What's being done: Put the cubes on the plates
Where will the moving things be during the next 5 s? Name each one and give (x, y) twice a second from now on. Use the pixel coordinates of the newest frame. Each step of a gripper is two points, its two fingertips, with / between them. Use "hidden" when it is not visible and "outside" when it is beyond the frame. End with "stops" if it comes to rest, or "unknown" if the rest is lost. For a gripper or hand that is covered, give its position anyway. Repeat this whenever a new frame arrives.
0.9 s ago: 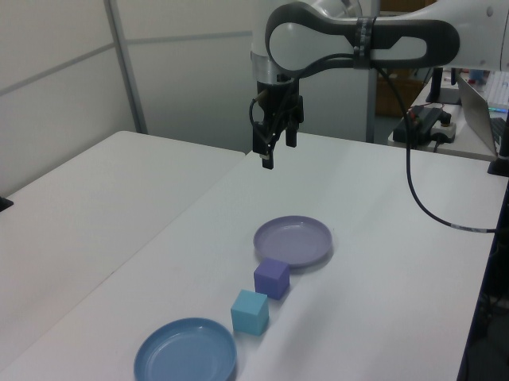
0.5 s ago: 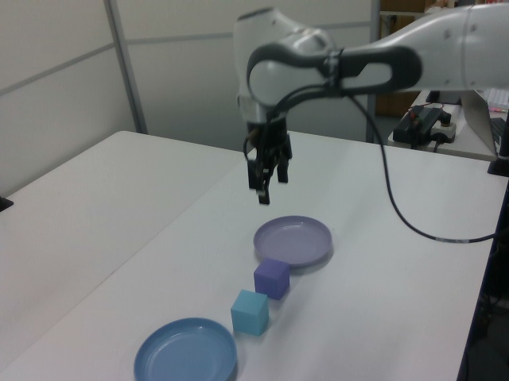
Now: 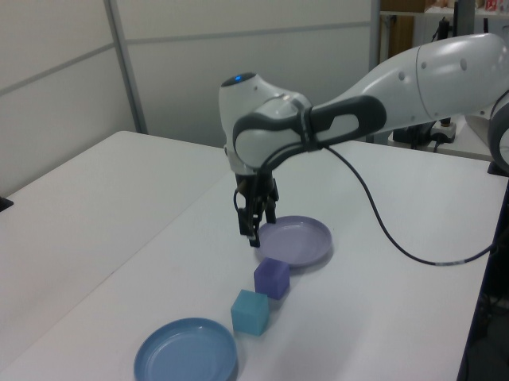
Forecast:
purple cube: (272, 279) (272, 279) (272, 279) (273, 277) (270, 255) (285, 233) (285, 241) stops
gripper: (272, 223)/(257, 245) (275, 246)/(263, 271) (274, 259)/(262, 285) (277, 266)/(271, 284) (274, 240)/(265, 256) (294, 225)/(283, 239) (287, 220)/(270, 242) (254, 256)/(239, 283) (250, 288)/(236, 319) (250, 287)/(236, 317) (253, 285)/(235, 313)

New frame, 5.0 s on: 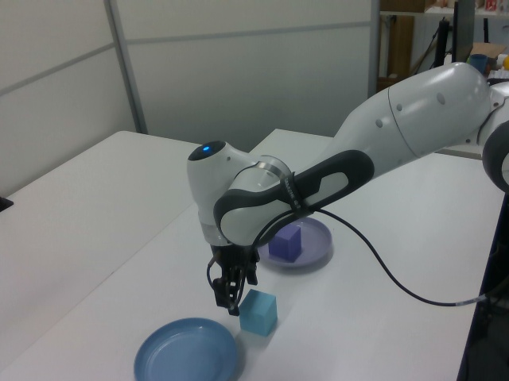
light blue cube: (258, 313) (258, 313) (256, 309) (202, 318) (190, 341) stops
gripper: (253, 285)/(235, 313) (265, 295)/(251, 326) (266, 300)/(256, 319) (213, 310)/(200, 332) (203, 331)/(187, 353) (196, 293)/(168, 325) (257, 197)/(233, 224) (312, 146)/(293, 168) (317, 150)/(298, 171) (319, 150)/(299, 171) unknown

